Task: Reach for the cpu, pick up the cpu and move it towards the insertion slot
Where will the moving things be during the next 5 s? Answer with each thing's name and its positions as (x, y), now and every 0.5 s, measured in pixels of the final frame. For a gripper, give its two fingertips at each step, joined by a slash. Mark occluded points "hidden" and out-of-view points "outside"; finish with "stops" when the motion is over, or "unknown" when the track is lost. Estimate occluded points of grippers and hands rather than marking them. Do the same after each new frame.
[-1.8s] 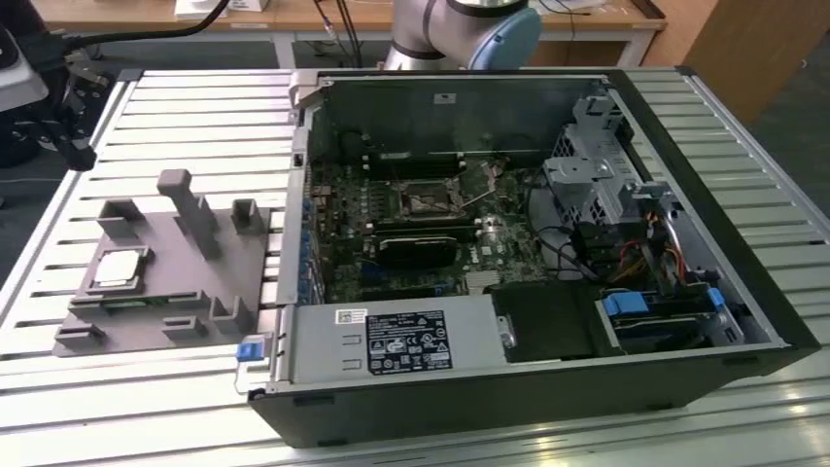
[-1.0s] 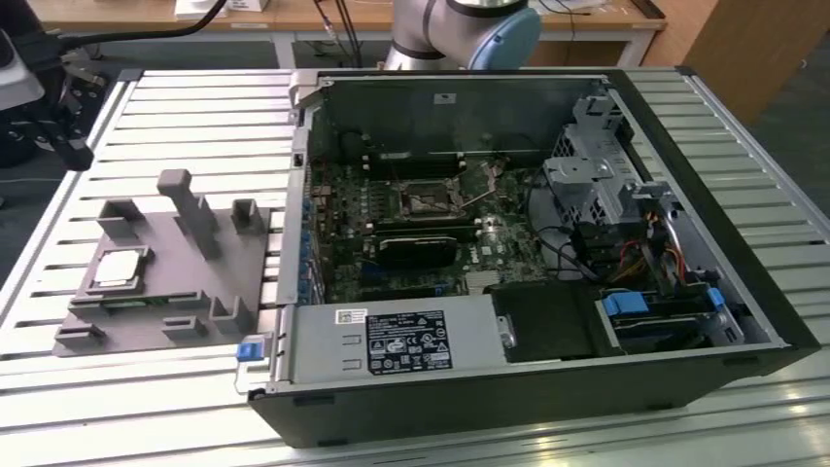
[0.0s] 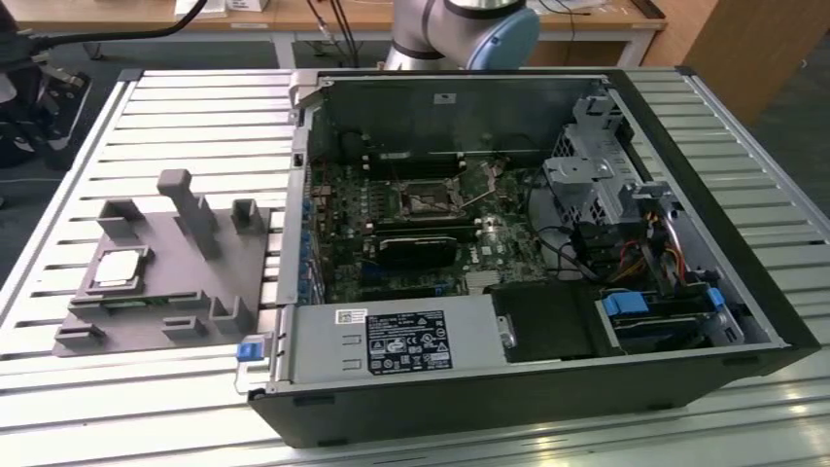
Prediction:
gripper: (67, 165)/(66, 165) (55, 165)/(55, 165) (56, 160)/(56, 160) (54, 163)/(53, 163) (54, 168)/(53, 168) (66, 169)/(45, 170) (78, 172)/(38, 174) (85, 177)/(39, 180) (89, 182)/(44, 184) (92, 186)/(47, 188) (94, 189)/(50, 191)

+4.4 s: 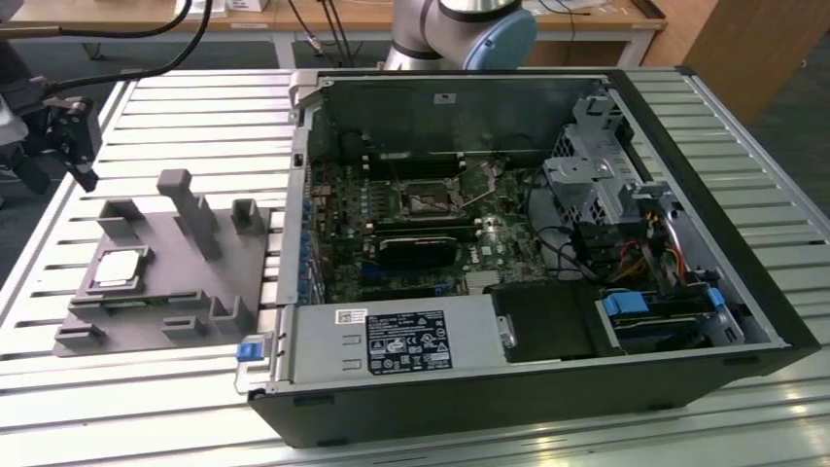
gripper: (91, 185)/(47, 187) (94, 188)/(49, 190) (95, 190)/(51, 193) (97, 193)/(54, 195) (100, 196)/(56, 198) (102, 200)/(59, 203) (103, 207)/(60, 210) (104, 213)/(62, 216) (105, 216)/(63, 219) stops

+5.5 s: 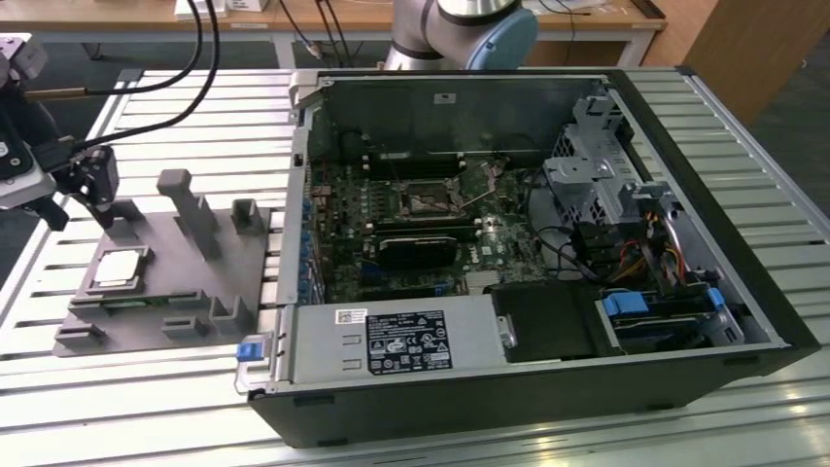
gripper: (108, 222)/(67, 225) (116, 226)/(62, 229) (118, 232)/(65, 235) (121, 236)/(68, 240) (123, 240)/(71, 244) (125, 244)/(73, 248) (127, 247)/(75, 251) (129, 250)/(77, 254) (131, 253)/(80, 257) (134, 255)/(83, 259) (136, 257)/(86, 261)

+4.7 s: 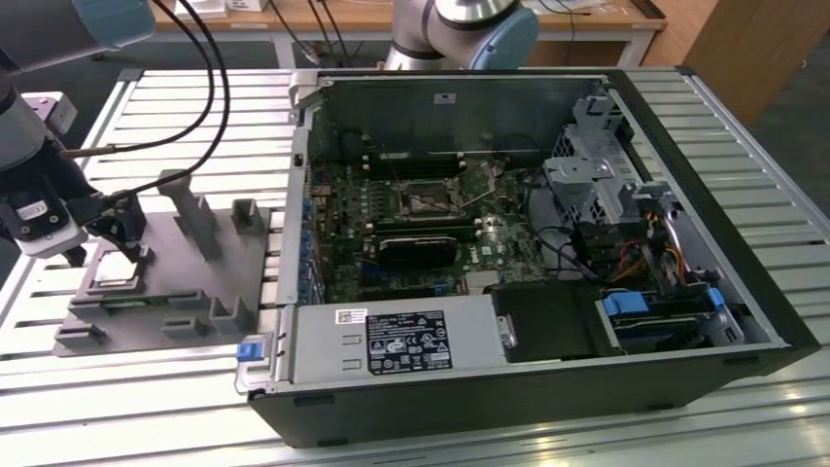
gripper: (135, 256)/(85, 260) (137, 258)/(87, 262) (138, 260)/(89, 264) (140, 262)/(91, 266) (141, 263)/(92, 267) (142, 265)/(94, 269) (143, 266)/(95, 270) (144, 267)/(96, 271) stops

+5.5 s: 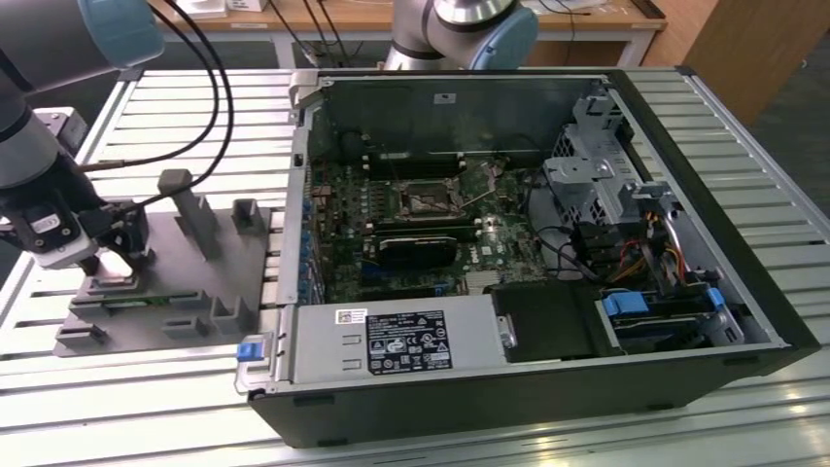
silver CPU chip: (115, 265) (113, 262) (111, 260) (109, 258) (108, 257) (106, 255) (104, 253) (102, 251) (99, 248) (97, 245) (94, 242)
gripper: (138, 266)/(100, 269) (136, 264)/(98, 267) (134, 262)/(95, 265) (133, 260)/(94, 263) (133, 260)/(93, 263) (132, 259)/(92, 262) (130, 257)/(91, 260) (128, 255)/(89, 258) (126, 252)/(86, 255) (124, 249)/(83, 252) (121, 246)/(80, 249)

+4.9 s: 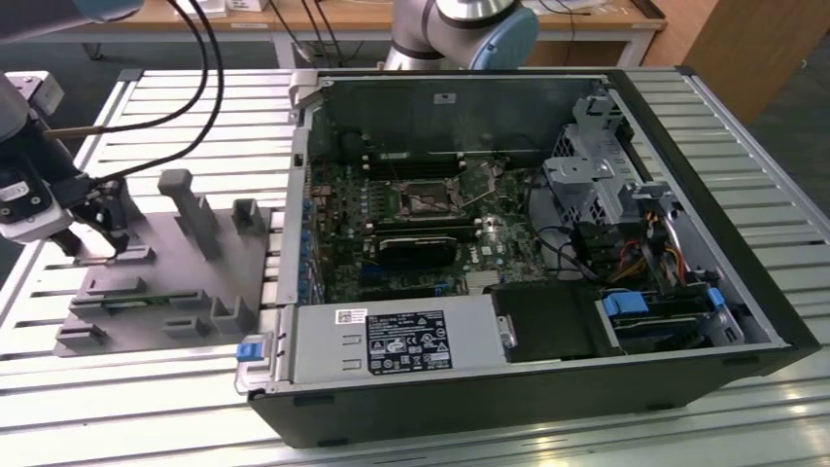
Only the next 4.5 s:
silver CPU chip: (95, 243) (92, 240) (89, 236) (85, 232) (81, 227) (74, 218) (64, 208) (52, 196) (40, 184) (30, 174)
gripper: (122, 247)/(81, 250) (120, 244)/(78, 247) (117, 240)/(75, 244) (113, 236)/(71, 239) (110, 231)/(66, 234) (102, 222)/(58, 225) (92, 210)/(46, 213) (82, 198)/(35, 202) (71, 185)/(22, 188) (59, 170)/(7, 173)

